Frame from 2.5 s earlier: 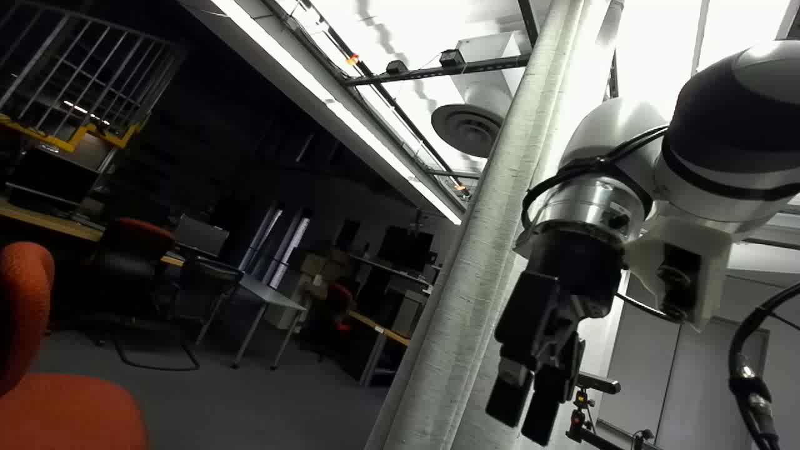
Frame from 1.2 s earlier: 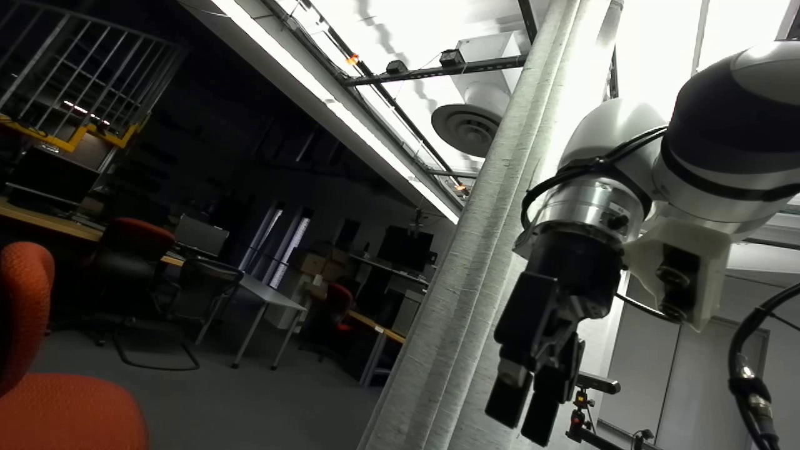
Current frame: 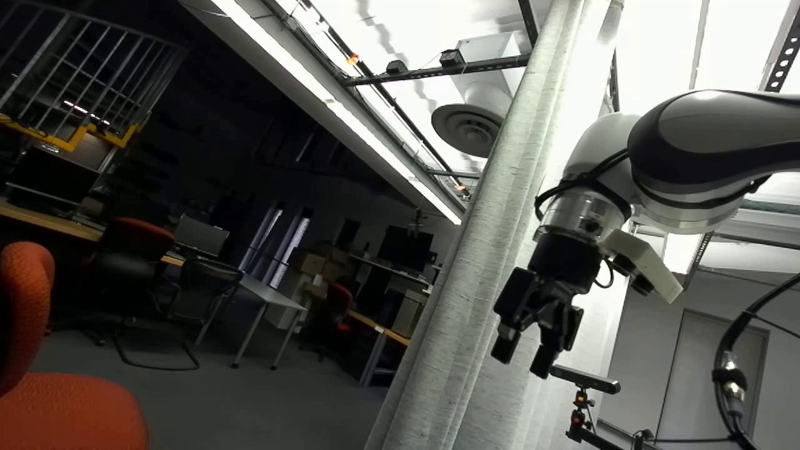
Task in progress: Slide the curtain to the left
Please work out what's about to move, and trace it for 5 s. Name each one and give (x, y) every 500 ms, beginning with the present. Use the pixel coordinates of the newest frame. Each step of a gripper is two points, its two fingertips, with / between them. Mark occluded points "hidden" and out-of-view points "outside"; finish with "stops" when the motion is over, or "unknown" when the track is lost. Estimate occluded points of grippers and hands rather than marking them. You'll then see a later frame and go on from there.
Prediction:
gripper: (536, 376)/(500, 363) (545, 336)/(510, 320) (545, 339)/(509, 323) (527, 309)/(493, 289) (519, 280)/(485, 258) (536, 272)/(503, 251) (506, 232)/(476, 213) (518, 228)/(488, 209) (526, 228)/(496, 208) (526, 220)/(497, 201) (518, 204)/(489, 184)

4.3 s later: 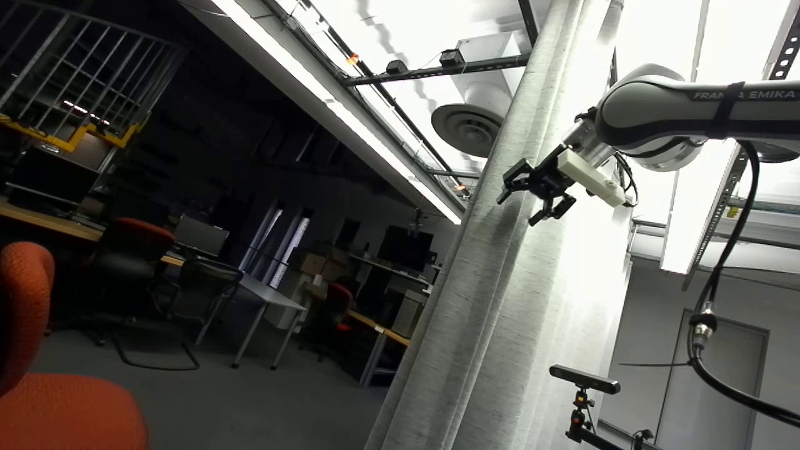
light gray curtain: (522, 262) (520, 262) (517, 262) (515, 262) (514, 262) (510, 261) (498, 259) (481, 256) (471, 255) (467, 252) (457, 249)
gripper: (530, 223)/(500, 204) (519, 210)/(490, 191) (518, 194)/(490, 174) (504, 188)/(489, 178) (491, 182)/(490, 181) (478, 171)/(477, 170) (459, 144)/(458, 143) (444, 110)/(443, 109) (438, 94)/(437, 93) (430, 82)/(429, 81) (420, 46)/(419, 45)

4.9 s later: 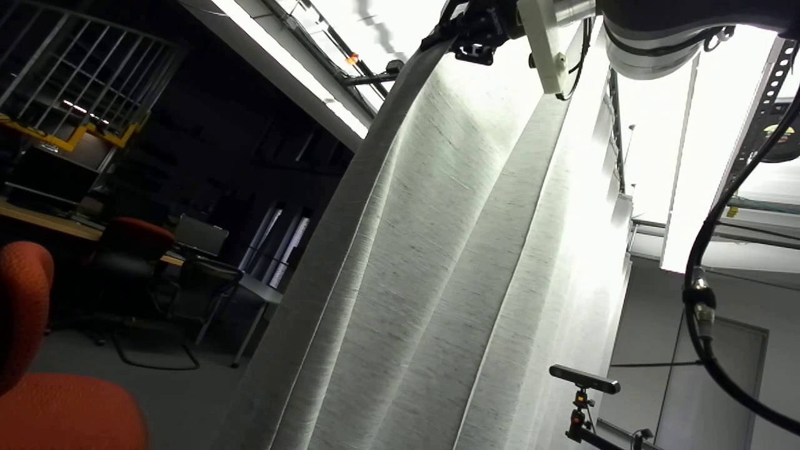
light gray curtain: (460, 249) (438, 248) (420, 250) (444, 249) (450, 246) (441, 247) (417, 246) (392, 244) (366, 241) (327, 229) (319, 226)
gripper: (422, 50)/(421, 48) (414, 4)/(414, 1) outside (419, 18)/(418, 16) (419, 18)/(418, 16) (421, 17)/(420, 15) outside outside outside outside outside

